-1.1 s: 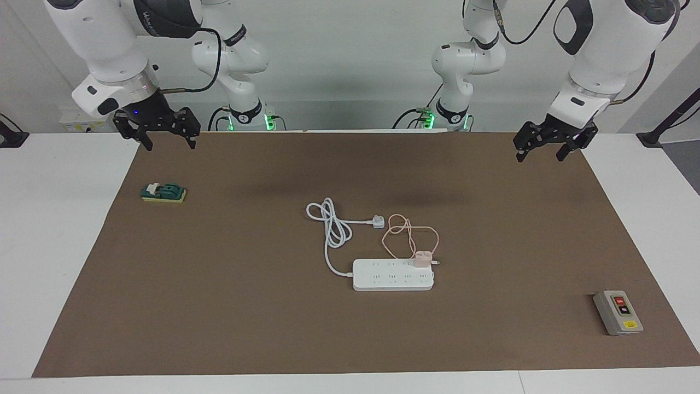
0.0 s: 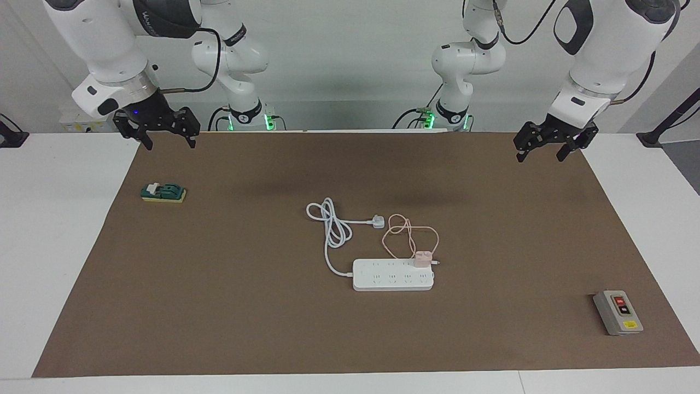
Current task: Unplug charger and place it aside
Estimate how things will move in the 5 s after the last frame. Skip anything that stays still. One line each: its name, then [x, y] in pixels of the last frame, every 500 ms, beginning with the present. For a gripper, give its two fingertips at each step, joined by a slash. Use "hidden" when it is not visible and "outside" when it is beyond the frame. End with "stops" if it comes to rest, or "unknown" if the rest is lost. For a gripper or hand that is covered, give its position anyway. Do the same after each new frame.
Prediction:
pink charger with cable: [422, 258] [422, 258] [422, 258] [422, 258] [422, 258] [422, 258] [422, 258] [422, 258] [422, 258] [422, 258] [446, 248]
robot's left gripper: [522, 159]/[559, 158] [522, 159]/[559, 158] [520, 159]/[556, 157] [505, 170]/[534, 157] [467, 223]/[472, 194] [448, 262]/[439, 231] [433, 273]/[423, 244] [427, 269]/[420, 243] [425, 265]/[423, 255] [425, 265]/[423, 255] [438, 259]/[435, 249]
robot's right gripper: [152, 146]/[192, 145] [178, 161]/[215, 165] [251, 194]/[278, 208] [309, 209]/[324, 234] [353, 232]/[360, 262] [370, 247]/[373, 278] [377, 254]/[380, 284] [376, 257]/[380, 287] stops

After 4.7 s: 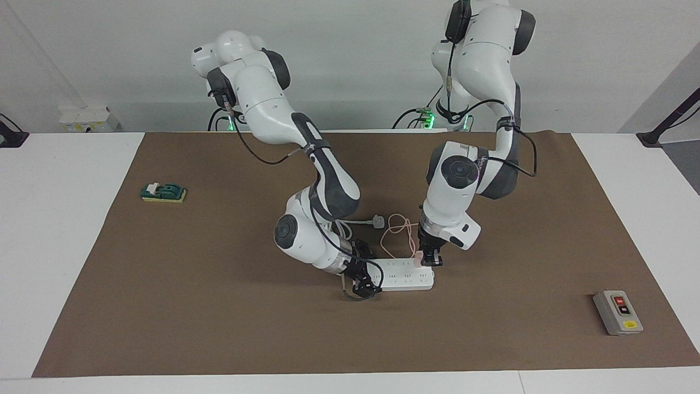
pink charger with cable: [422, 258] [460, 241] [535, 223] [552, 221] [545, 236] [535, 247] stops
robot's left gripper: [426, 265]/[423, 255] [462, 248]/[458, 238] [538, 227]/[537, 217] [577, 220]/[578, 211] [560, 224]/[564, 210] [556, 211]/[574, 193] [540, 171]/[569, 161] [527, 139]/[562, 135] [516, 151]/[551, 150] [505, 153]/[542, 156] [499, 156]/[536, 157]
robot's right gripper: [376, 262]/[379, 289] [376, 262]/[379, 290] [380, 259]/[384, 288] [355, 240]/[358, 273] [286, 203]/[292, 235] [208, 178]/[233, 196] [145, 159]/[186, 161] [134, 143]/[177, 140] [129, 145]/[171, 143] [135, 145]/[178, 143] [140, 147]/[181, 144]

